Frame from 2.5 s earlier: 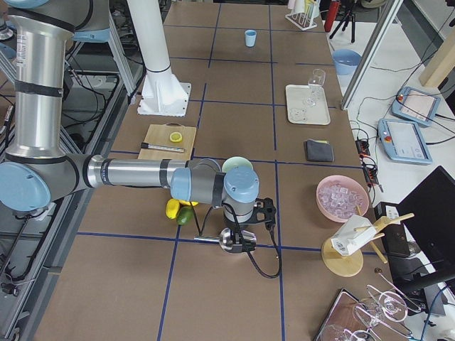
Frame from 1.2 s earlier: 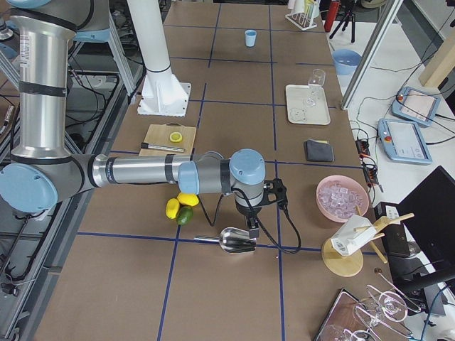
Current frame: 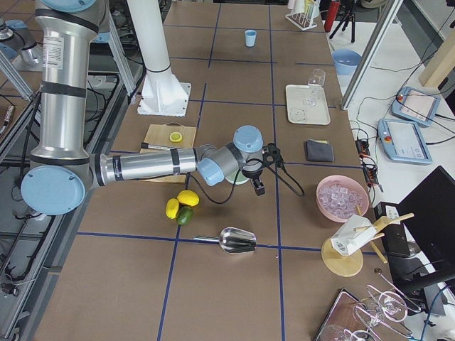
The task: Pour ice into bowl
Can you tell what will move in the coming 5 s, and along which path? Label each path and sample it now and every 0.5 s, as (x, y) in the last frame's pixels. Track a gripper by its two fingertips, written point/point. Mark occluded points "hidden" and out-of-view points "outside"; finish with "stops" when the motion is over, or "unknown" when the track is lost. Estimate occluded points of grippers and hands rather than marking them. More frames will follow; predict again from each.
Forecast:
pale green bowl: (237, 169) (238, 170) (240, 165) (243, 149) (246, 122) (247, 82) (247, 79) (246, 77) stops
robot's right gripper: (248, 173)/(257, 191) (240, 175)/(247, 191) (239, 179)/(242, 187) (242, 174)/(243, 175) (249, 129)/(249, 130) (247, 92)/(247, 92) (247, 79)/(247, 79) (245, 80)/(245, 81) (247, 74)/(247, 81) (267, 72)/(268, 83) (288, 109)/(296, 123)

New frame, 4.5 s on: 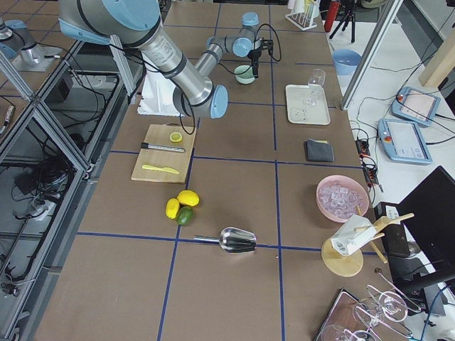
robot's left gripper: outside outside outside outside (270, 8)/(266, 14) (256, 18)/(254, 24) (249, 23)/(248, 30) (244, 29)/(243, 36) (246, 36)/(245, 43) (247, 37)/(246, 44) (250, 36)/(249, 43)
robot's right gripper: (268, 73)/(270, 85) (289, 112)/(298, 126) (288, 176)/(302, 194) (273, 205)/(285, 228) (271, 208)/(282, 231) (269, 209)/(280, 232) (264, 210)/(275, 233) (259, 211)/(269, 234) stops

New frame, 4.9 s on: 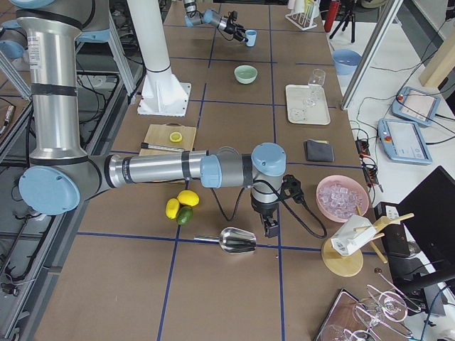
light blue cup: (250, 38) (251, 38) (252, 39) (252, 39) (254, 37) (255, 35) (257, 35) (257, 40) (256, 46) (253, 52) (252, 53)
robot's left gripper: (249, 36)/(249, 43) (252, 39)/(252, 46) (253, 38)/(253, 45) (255, 42)/(255, 47) (256, 41)/(255, 46) (260, 38)/(256, 45) (262, 36)/(258, 45) (264, 38)/(260, 48) (262, 47)/(258, 58) (260, 50)/(256, 60) (260, 51)/(256, 60)

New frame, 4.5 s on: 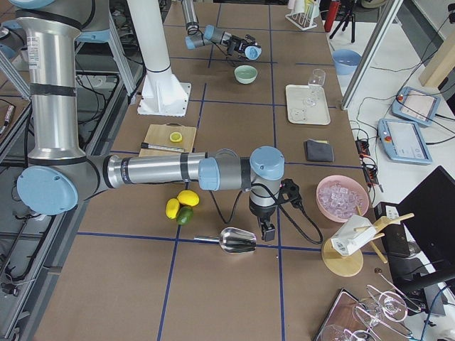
light blue cup: (252, 53) (252, 53) (252, 53) (252, 53) (252, 53) (250, 51) (246, 47) (244, 44) (246, 41) (248, 38) (250, 34)
robot's left gripper: (260, 50)/(256, 60) (260, 51)/(256, 60) (259, 52)/(256, 59) (258, 52)/(256, 57) (257, 52)/(256, 57) (257, 47)/(255, 54) (253, 42)/(250, 53) (250, 45)/(245, 55) (250, 47)/(246, 53) (252, 43)/(248, 48) (256, 32)/(254, 36)

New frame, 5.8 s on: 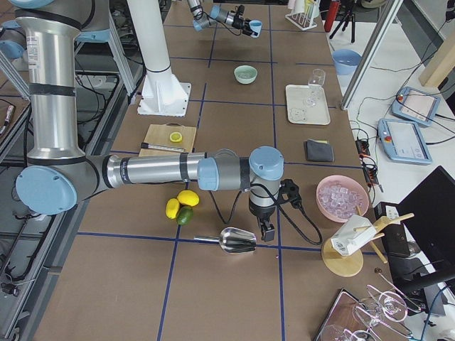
light blue cup: (255, 28) (255, 31) (255, 35) (253, 37) (251, 39) (250, 39) (250, 39) (250, 39) hidden hidden hidden
robot's left gripper: (258, 31)/(257, 37) (258, 36)/(258, 41) (257, 38)/(256, 43) (255, 40)/(254, 46) (254, 39)/(252, 46) (253, 33)/(250, 40) (261, 19)/(256, 28) outside/(266, 6) outside outside outside
robot's right gripper: (256, 214)/(265, 238) (256, 214)/(265, 238) (256, 214)/(265, 238) (256, 214)/(265, 238) (257, 214)/(265, 237) (257, 214)/(265, 237) (260, 209)/(269, 232) (263, 190)/(274, 212) (262, 154)/(273, 173) (260, 112)/(268, 129) (249, 85)/(254, 99)

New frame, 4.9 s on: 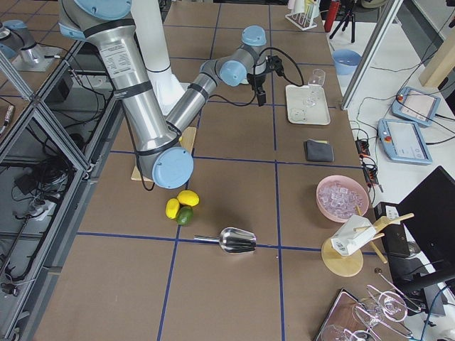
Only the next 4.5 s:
pale green bowl: (245, 74) (245, 74) (245, 74) (245, 74) (247, 74) (251, 76) (254, 77) (255, 89) (252, 119) (249, 148)
robot's right gripper: (251, 87)/(257, 101) (242, 73)/(245, 86) (246, 72)/(246, 82) (246, 78)/(246, 87) (245, 79)/(245, 84) (245, 80)/(245, 80) (252, 78)/(252, 78) (260, 94)/(260, 95) (260, 131)/(260, 131) (251, 165)/(251, 166)

